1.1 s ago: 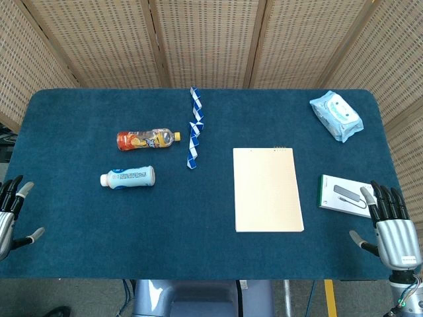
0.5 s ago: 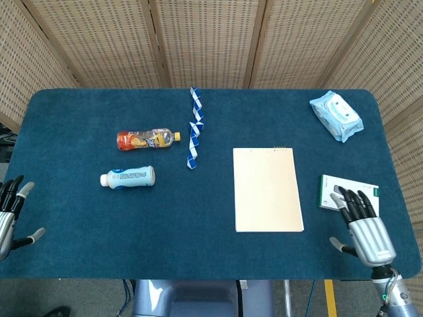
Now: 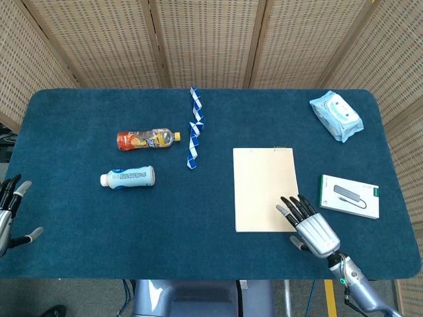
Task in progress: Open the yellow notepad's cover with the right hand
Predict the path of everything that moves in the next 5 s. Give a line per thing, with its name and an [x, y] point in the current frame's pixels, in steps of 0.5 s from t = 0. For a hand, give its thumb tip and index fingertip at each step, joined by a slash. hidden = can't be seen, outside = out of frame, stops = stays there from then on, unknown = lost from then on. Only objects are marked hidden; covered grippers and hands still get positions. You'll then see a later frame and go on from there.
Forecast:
yellow notepad: [266, 190] [266, 190] [266, 190] [265, 187] [261, 181] [257, 175] [255, 174] [255, 178] [252, 198] [246, 227] [248, 255]
right robot hand: [291, 237]/[277, 205] [288, 234]/[272, 206] [289, 233]/[273, 203] [288, 229]/[274, 202] [285, 219]/[271, 195] [282, 209]/[266, 180] [278, 203]/[262, 174] [275, 200]/[266, 184] [277, 217]/[271, 208] [279, 246]/[273, 237] [283, 263]/[279, 261]

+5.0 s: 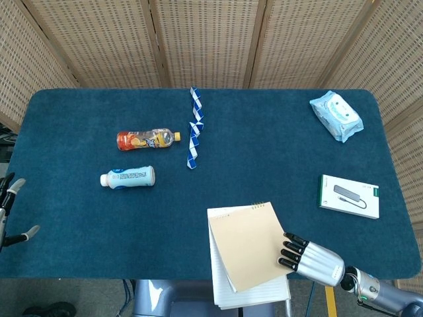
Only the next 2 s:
yellow notepad: [248, 255] [250, 249] [251, 222] [249, 213] [246, 213]
left robot hand: [39, 227]/[24, 179] [38, 226]/[23, 178] [40, 222]/[26, 175] [41, 217]/[26, 171] [44, 219]/[30, 172]
right robot hand: [283, 263]/[279, 261] [279, 218]/[278, 210] [280, 171]/[279, 152] [272, 159]/[275, 125] [279, 152]/[287, 106]

